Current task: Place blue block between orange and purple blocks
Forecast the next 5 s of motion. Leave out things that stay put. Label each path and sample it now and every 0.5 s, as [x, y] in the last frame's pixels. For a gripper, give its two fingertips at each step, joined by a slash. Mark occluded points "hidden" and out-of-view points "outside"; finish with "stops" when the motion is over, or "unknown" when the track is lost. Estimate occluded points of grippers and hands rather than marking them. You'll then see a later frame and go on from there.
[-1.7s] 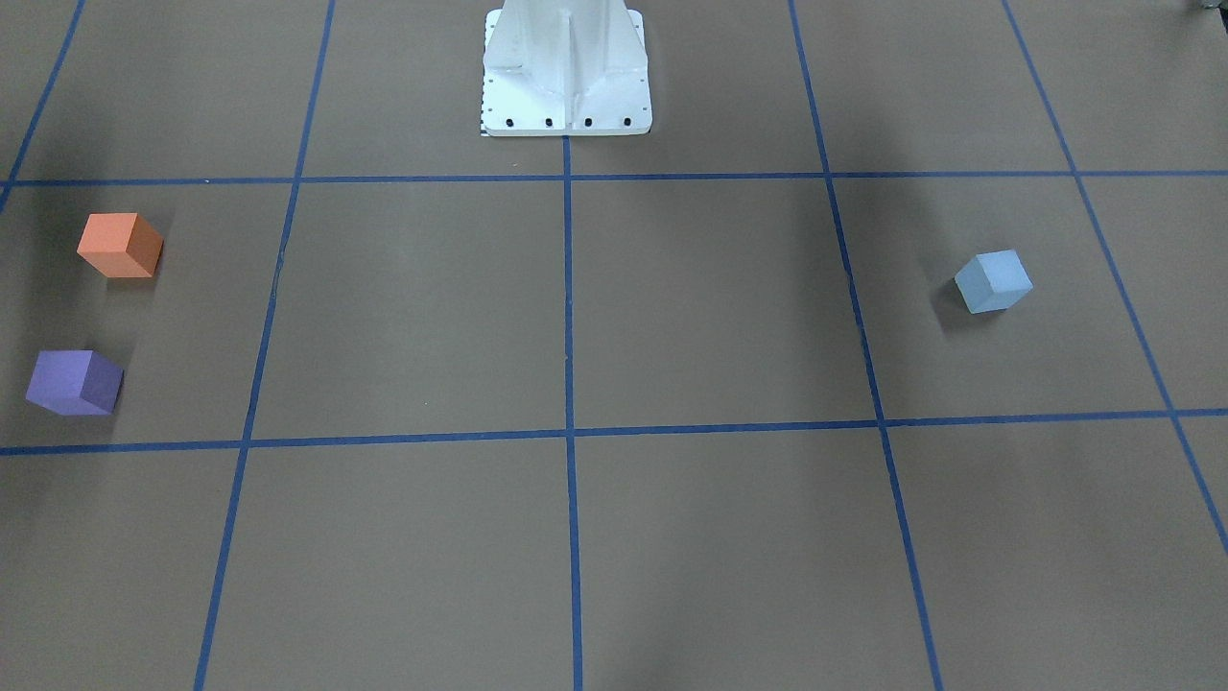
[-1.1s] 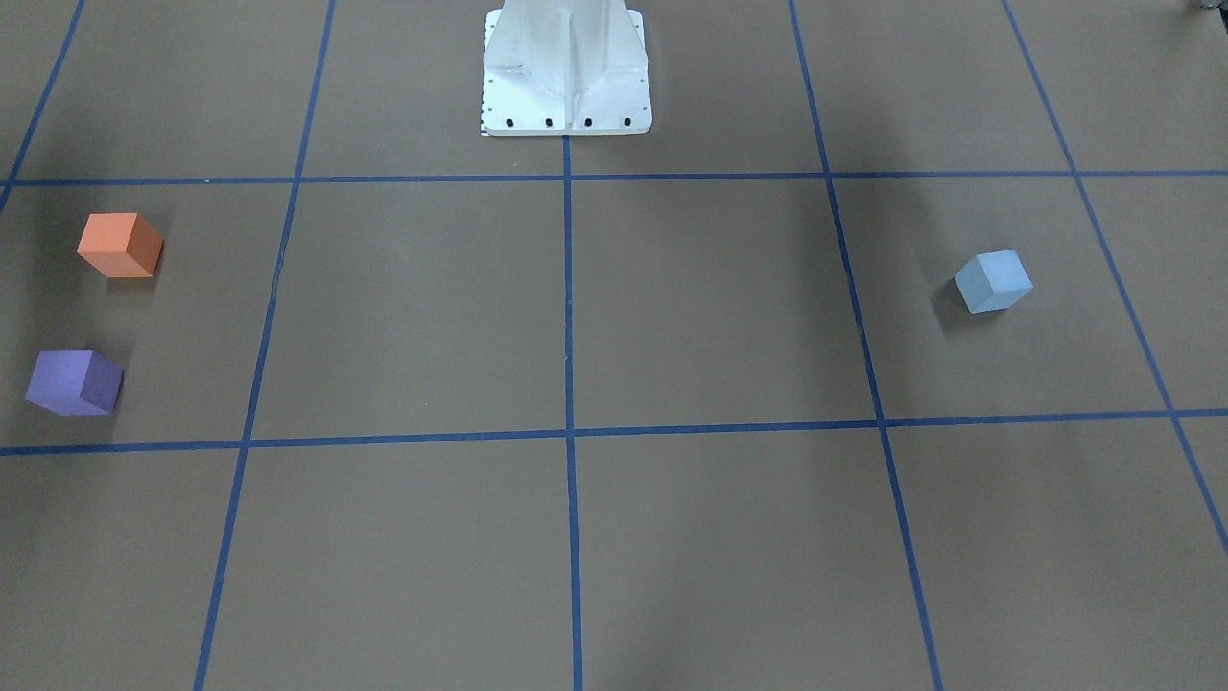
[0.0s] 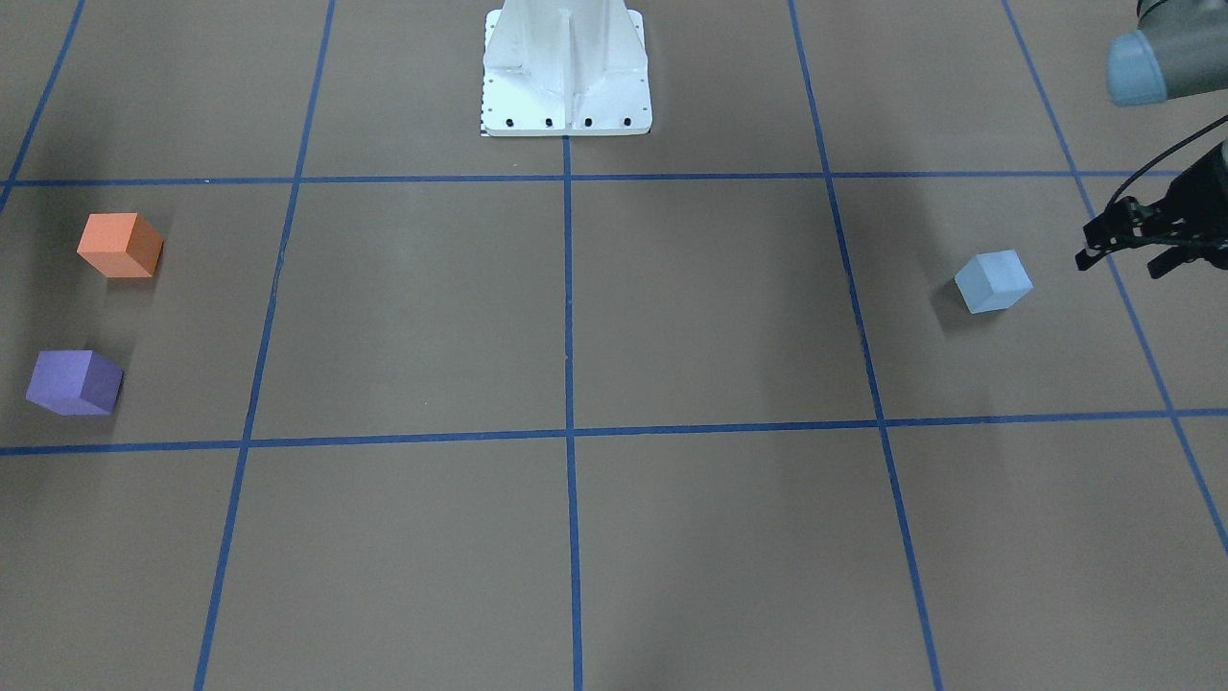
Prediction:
light blue block: [994, 282] [994, 282] [994, 282] [994, 282] [994, 282] [960, 291] [894, 308] [765, 317] [589, 321] [458, 318] [429, 304]
robot's left gripper: [1145, 272]/[1078, 265] [1049, 274]/[988, 280] [1035, 281]/[976, 288] [1022, 281]/[963, 288] [1019, 280]/[962, 288] [998, 283]/[962, 287] [946, 305]/[908, 304] [740, 308]/[701, 302] [566, 333]/[524, 327] [472, 316]/[431, 312] [455, 303]/[400, 299]

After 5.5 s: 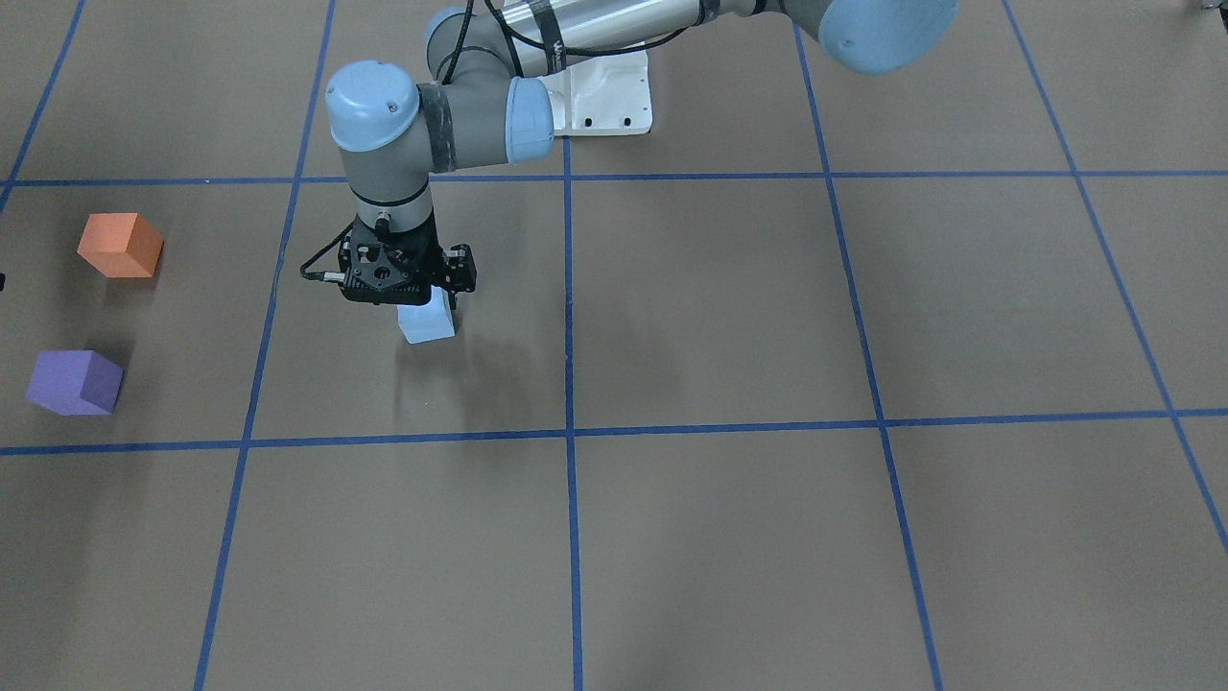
light blue block: [424, 309] [424, 309] [424, 309] [424, 309] [424, 309] [424, 309] [424, 309] [424, 309] [424, 311] [385, 310] [264, 301]
robot's left gripper: [452, 305]/[383, 300] [483, 280]/[406, 277] [661, 266]/[588, 261] [733, 256]/[663, 250] [739, 251]/[670, 247] stops
robot's right gripper: outside [139, 305]/[67, 321] [317, 315]/[249, 324] [424, 291]/[359, 303] [453, 281]/[389, 293] [448, 286]/[385, 296] [449, 290]/[387, 300] [454, 300]/[395, 308] [456, 309]/[402, 316] [422, 314]/[382, 318] [228, 277]/[183, 279]

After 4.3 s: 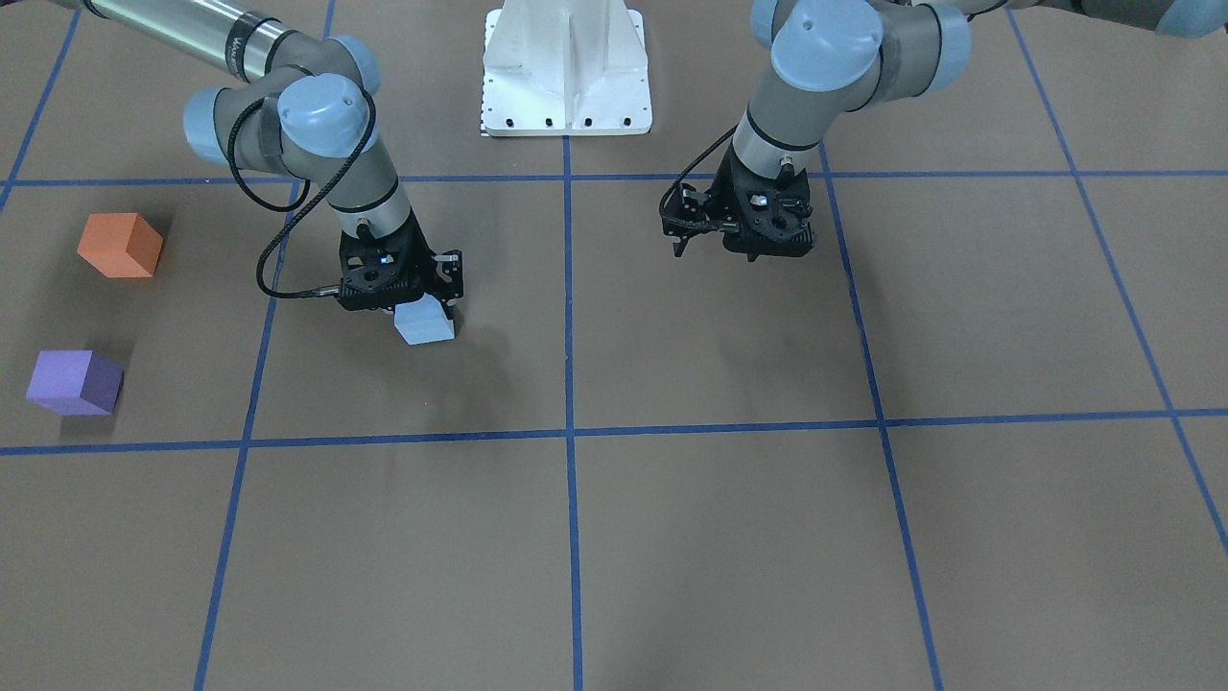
light blue block: [424, 313] [304, 304] [183, 295] [63, 287] [61, 294] [70, 302] [82, 304] [91, 307] [93, 313] [95, 319] [103, 322]
robot's right gripper: [442, 314]/[403, 319] [308, 297]/[265, 300] [109, 258]/[61, 261] [84, 282]/[36, 282] [85, 296]/[37, 296] [98, 298]/[52, 298] [109, 297]/[63, 297] [122, 304]/[77, 302] [129, 307]/[85, 304] [125, 322]/[84, 320] [141, 322]/[86, 319]

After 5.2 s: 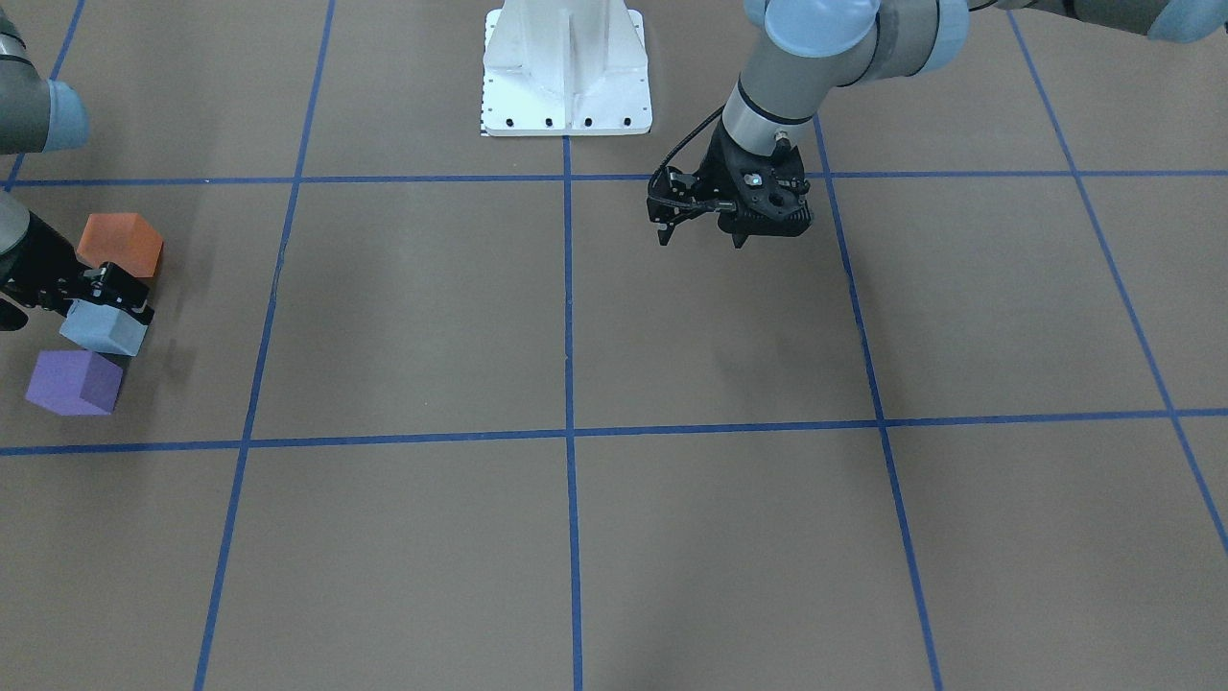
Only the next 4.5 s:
robot's left gripper: [734, 244]/[666, 241] [739, 240]/[671, 237] [819, 225]/[743, 220] [1042, 250]/[958, 235] outside/[1214, 256] outside outside stops
robot's right gripper: [143, 313]/[79, 312] [119, 291]/[53, 292] [30, 280]/outside outside outside outside outside outside outside outside

